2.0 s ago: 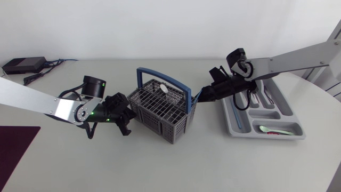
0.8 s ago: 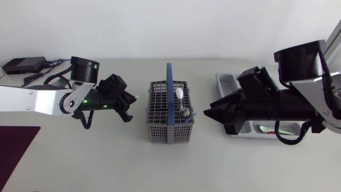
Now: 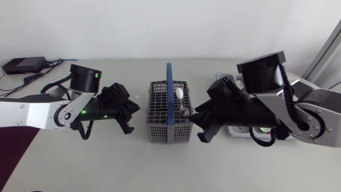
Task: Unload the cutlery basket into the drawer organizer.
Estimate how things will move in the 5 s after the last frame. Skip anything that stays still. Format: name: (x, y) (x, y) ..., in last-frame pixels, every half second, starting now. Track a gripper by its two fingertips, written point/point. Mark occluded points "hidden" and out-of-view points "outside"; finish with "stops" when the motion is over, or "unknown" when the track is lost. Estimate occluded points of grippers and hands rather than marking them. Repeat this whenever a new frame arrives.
blue chopstick: (185, 123) (185, 123) (184, 120) (209, 106) (244, 99) (247, 106) (244, 108) (241, 110) (240, 111) (237, 114) (237, 114)
robot's left gripper: (138, 110)/(141, 115) (138, 110)/(141, 115) (138, 111)/(141, 116) (138, 111)/(141, 116) (137, 111)/(141, 116) (137, 111)/(141, 116) (137, 111)/(141, 116) (138, 112)/(141, 117) (137, 111)/(140, 116) (137, 117)/(140, 122) (146, 132)/(148, 139)
robot's right gripper: (188, 119)/(195, 111) (188, 119)/(190, 117) (192, 114)/(192, 114) (217, 95)/(217, 95) (261, 89)/(261, 89) (256, 94)/(256, 94) (250, 94)/(250, 94) (243, 96)/(243, 96) (235, 93)/(239, 92) (217, 78)/(226, 76) (191, 78)/(192, 78)

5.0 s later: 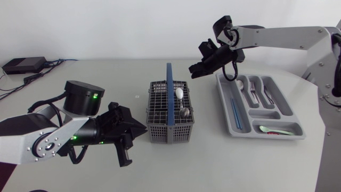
gray cutlery basket with blue handle: (170, 109) (169, 109) (164, 114) (166, 118) (166, 114) (167, 111) (167, 110) (168, 110) (172, 111) (174, 110) (176, 110)
white plastic spoon: (180, 101) (180, 102) (178, 108) (169, 121) (167, 119) (168, 116) (168, 115) (170, 115) (172, 116) (178, 111) (186, 104)
metal teaspoon: (182, 116) (182, 117) (167, 126) (148, 127) (144, 120) (146, 117) (147, 116) (148, 117) (151, 117) (154, 117) (156, 117)
robot's left gripper: (146, 132)/(148, 139) (151, 139)/(152, 146) (138, 133)/(141, 139) (132, 118)/(135, 123) (137, 110)/(140, 115) (131, 104)/(134, 108) (131, 108)/(134, 113) (134, 112)/(137, 117) (138, 116)/(141, 121) stops
robot's right gripper: (191, 78)/(192, 78) (181, 82)/(181, 82) (190, 92)/(190, 92) (195, 118)/(195, 118) (198, 115)/(198, 115) (204, 111)/(207, 110) (195, 109)/(202, 107) (176, 107)/(183, 106) (175, 106)/(182, 105) (177, 106)/(178, 106) (180, 98)/(180, 98)

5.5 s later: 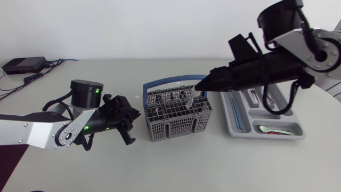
white plastic spoon: (193, 97) (239, 108) (285, 119) (279, 125) (273, 130) stops
robot's left gripper: (139, 116)/(142, 121) (140, 115)/(143, 121) (141, 114)/(144, 119) (139, 110)/(142, 116) (136, 109)/(139, 115) (136, 114)/(139, 121) (147, 125)/(151, 136) (152, 113)/(158, 123) (155, 107)/(161, 116) (154, 108)/(160, 117) (151, 101)/(155, 106)
robot's right gripper: (197, 88)/(197, 88) (266, 81)/(266, 81) (284, 116)/(284, 116) (270, 121)/(270, 121) (264, 113)/(275, 111) (237, 103)/(248, 97) (235, 108)/(246, 101) (234, 108)/(244, 102) (234, 107)/(245, 101) (232, 109)/(243, 103) (232, 110)/(243, 103)

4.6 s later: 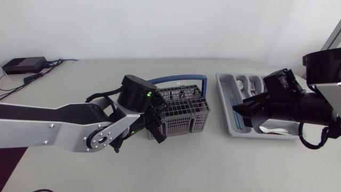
robot's left gripper: (155, 109)/(159, 116) (150, 100)/(154, 105) (149, 106)/(154, 115) (152, 108)/(158, 115) (151, 112)/(156, 119) (150, 107)/(155, 114) (148, 106)/(154, 112) (149, 108)/(153, 113) (149, 105)/(152, 110) (149, 96)/(153, 102) (144, 77)/(149, 83)
robot's right gripper: (232, 109)/(243, 103) (232, 109)/(243, 103) (232, 110)/(243, 104) (229, 115)/(240, 109) (227, 116)/(238, 109) (226, 116)/(237, 110) (223, 118)/(234, 111) (200, 129)/(210, 118) (196, 132)/(207, 118) (196, 131)/(209, 115) (197, 131)/(210, 114)

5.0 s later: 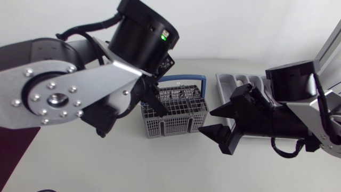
metal teaspoon: hidden (153, 114) hidden (153, 114) (153, 114) (153, 114) (153, 114) (152, 112) (155, 104) (165, 87) (190, 78)
robot's left gripper: (144, 76)/(149, 82) (139, 68)/(144, 75) (132, 79)/(146, 97) (117, 92)/(135, 112) (121, 101)/(136, 121) (129, 115)/(139, 138) (132, 119)/(140, 141) (133, 121)/(141, 143) (134, 122)/(141, 144) stops
robot's right gripper: (197, 131)/(210, 114) (199, 133)/(212, 116) (193, 132)/(204, 116) (167, 107)/(180, 100) (148, 108)/(163, 103) (145, 110)/(157, 106) (148, 108)/(153, 106) (149, 108)/(149, 107) (147, 98)/(147, 98) (144, 86)/(144, 86) (201, 58)/(201, 58)

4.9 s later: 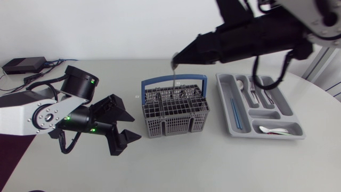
gray cutlery basket with blue handle: (175, 107) (175, 107) (175, 107) (175, 107) (175, 107) (175, 107) (171, 106) (163, 104) stops
metal teaspoon: (174, 73) (251, 100) (267, 123) (273, 130) stops
robot's left gripper: (134, 124)/(142, 146) (134, 123)/(142, 145) (134, 123)/(141, 145) (132, 122)/(140, 145) (134, 114)/(143, 133) (147, 103)/(158, 118) (142, 104)/(153, 117) (139, 105)/(143, 109) (139, 104)/(142, 108) (139, 98)/(143, 103) (135, 113)/(139, 118)
robot's right gripper: (178, 60)/(178, 60) (251, 93)/(251, 92) (262, 115)/(262, 115) (261, 119)/(268, 118) (225, 103)/(234, 100) (204, 100)/(205, 100) (191, 108)/(191, 108) (184, 109)/(184, 109) (184, 105)/(184, 105) (189, 98)/(189, 98) (193, 114)/(193, 114)

